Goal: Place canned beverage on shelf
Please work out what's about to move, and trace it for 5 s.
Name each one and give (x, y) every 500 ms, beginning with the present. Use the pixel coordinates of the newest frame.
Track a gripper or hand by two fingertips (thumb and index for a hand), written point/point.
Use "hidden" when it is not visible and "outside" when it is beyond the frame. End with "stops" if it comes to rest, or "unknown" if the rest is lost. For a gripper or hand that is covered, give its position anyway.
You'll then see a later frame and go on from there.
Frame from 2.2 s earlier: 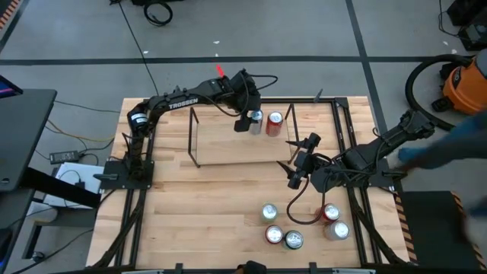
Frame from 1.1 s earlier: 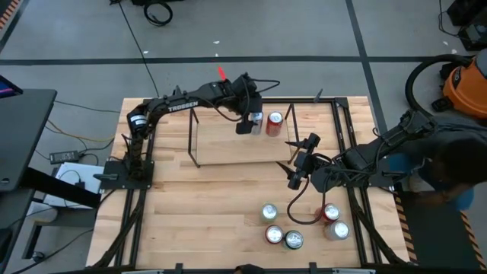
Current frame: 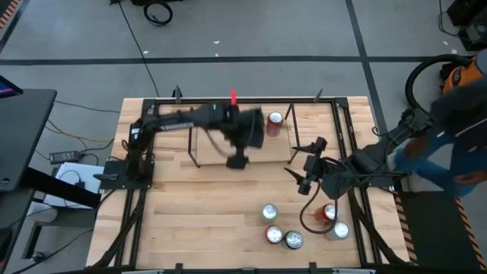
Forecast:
light green can: (269, 213) (269, 213) (269, 213) (269, 213) (269, 213) (269, 213) (266, 211) (258, 202) hidden hidden hidden
hand on the right: (460, 177)/(454, 180) (426, 137)/(427, 145) outside (472, 142)/(473, 148) outside outside outside outside outside outside outside
robot's left gripper: (254, 145)/(249, 163) (262, 182)/(256, 203) (273, 205)/(262, 223) (279, 206)/(267, 224) (277, 207)/(265, 223) (273, 206)/(262, 222) (268, 201)/(261, 215) (257, 191)/(252, 206) (249, 193)/(244, 208) (245, 182)/(241, 198) (226, 162)/(227, 177)
robot's right gripper: (284, 168)/(292, 148) (291, 171)/(299, 151) (290, 169)/(299, 150) (290, 169)/(298, 150) (289, 169)/(298, 150) (289, 169)/(297, 150) (289, 170)/(297, 150) (289, 172)/(297, 152) (292, 177)/(299, 157) stops

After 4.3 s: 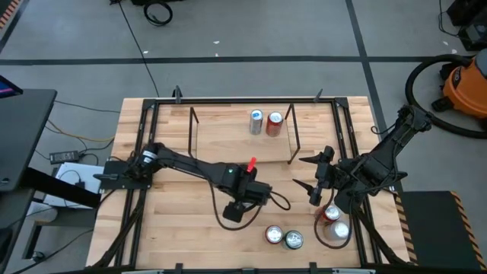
light green can: hidden hidden (224, 172) (235, 190) (238, 191) (238, 191) (238, 191) hidden hidden hidden hidden
robot's left gripper: (248, 188)/(242, 204) (235, 172)/(233, 188) (222, 163)/(225, 178) (239, 180)/(232, 194) (241, 182)/(234, 196) (245, 178)/(237, 198) (244, 169)/(247, 190) (242, 174)/(249, 194) (237, 176)/(246, 194) (237, 178)/(243, 194) (240, 180)/(240, 196)

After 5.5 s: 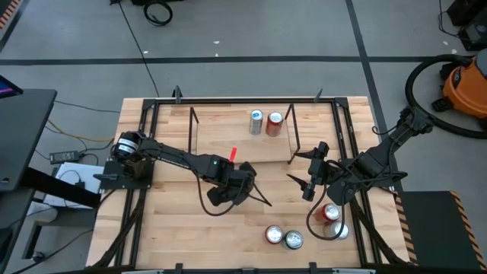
light green can: hidden hidden (250, 201) (268, 205) (288, 209) (301, 211) (308, 212) (309, 212) (309, 213) (307, 209) (294, 201)
robot's left gripper: (246, 182)/(233, 193) (247, 183)/(233, 194) (251, 180)/(239, 198) (258, 192)/(247, 208) (253, 187)/(245, 205) (248, 193)/(243, 207) (245, 194)/(241, 205) (242, 194)/(238, 205) (237, 201)/(233, 213) (236, 200)/(233, 212) (234, 197)/(231, 208)
robot's right gripper: (287, 175)/(294, 155) (287, 175)/(294, 155) (287, 175)/(294, 155) (284, 175)/(291, 155) (275, 187)/(281, 170) (292, 196)/(303, 184) (300, 206)/(314, 195) (302, 207)/(318, 198) (303, 211)/(318, 202) (298, 208)/(311, 198) (280, 204)/(292, 194)

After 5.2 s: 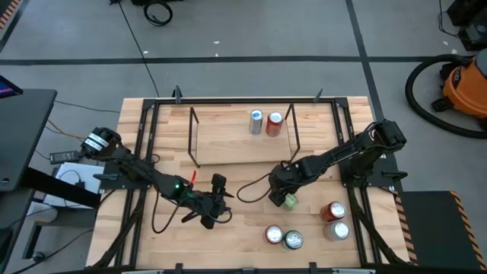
light green can: (286, 197) (282, 196) (278, 195) (277, 194) stops
robot's left gripper: (234, 197)/(231, 208) (235, 196)/(232, 207) (237, 188)/(234, 204) (238, 188)/(236, 205) (238, 188)/(236, 204) (238, 188)/(236, 204) (238, 188)/(236, 205) (241, 191)/(238, 208) (242, 189)/(239, 205) (242, 190)/(238, 206) (245, 190)/(242, 207)
robot's right gripper: (275, 199)/(286, 188) (270, 196)/(280, 185) (264, 198)/(271, 184) (258, 194)/(264, 179) (264, 193)/(270, 176) (273, 199)/(282, 184) (276, 203)/(285, 188) (278, 206)/(285, 191) (280, 205)/(288, 190) stops

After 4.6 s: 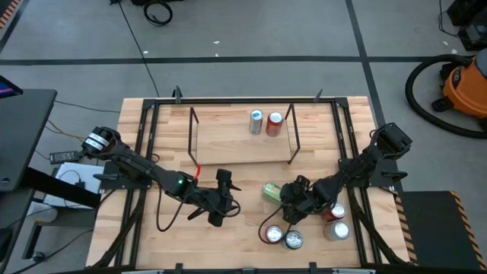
light green can: (277, 194) (274, 192) (267, 190) (265, 190) (263, 191) (261, 191) (261, 190) (261, 187) (260, 183) (260, 174) (257, 167)
robot's left gripper: (242, 190)/(238, 206) (247, 188)/(244, 205) (255, 182)/(251, 204) (259, 179)/(255, 199) (259, 179)/(254, 198) (258, 179)/(254, 195) (257, 180)/(254, 194) (257, 179)/(254, 193) (256, 173)/(257, 188) (254, 166)/(257, 182) (249, 159)/(255, 175)
robot's right gripper: (282, 207)/(288, 193) (280, 205)/(286, 190) (274, 201)/(279, 187) (271, 204)/(276, 190) (267, 203)/(272, 189) (265, 203)/(271, 190) (264, 202)/(270, 188) (264, 190)/(271, 176) (274, 179)/(282, 165) (278, 179)/(287, 163) (283, 185)/(292, 168)

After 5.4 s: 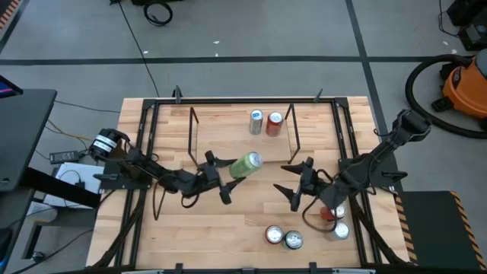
light green can: (246, 165) (246, 161) (245, 154) (245, 144) (244, 138) (245, 137) (245, 136) (244, 135) (245, 139) (247, 147) (248, 151)
robot's left gripper: (239, 160)/(245, 176) (240, 155)/(248, 172) (236, 150)/(246, 164) (236, 141)/(246, 154) (233, 127)/(244, 140) (234, 130)/(246, 144) (235, 131)/(246, 146) (235, 131)/(247, 148) (235, 137)/(248, 155) (236, 148)/(247, 167) (229, 154)/(242, 170)
robot's right gripper: (274, 184)/(281, 167) (265, 175)/(272, 157) (252, 174)/(261, 156) (251, 167)/(262, 147) (247, 150)/(261, 133) (242, 150)/(252, 128) (241, 143)/(249, 122) (241, 140)/(248, 122) (240, 144)/(247, 127) (242, 155)/(248, 138) (243, 159)/(248, 142)

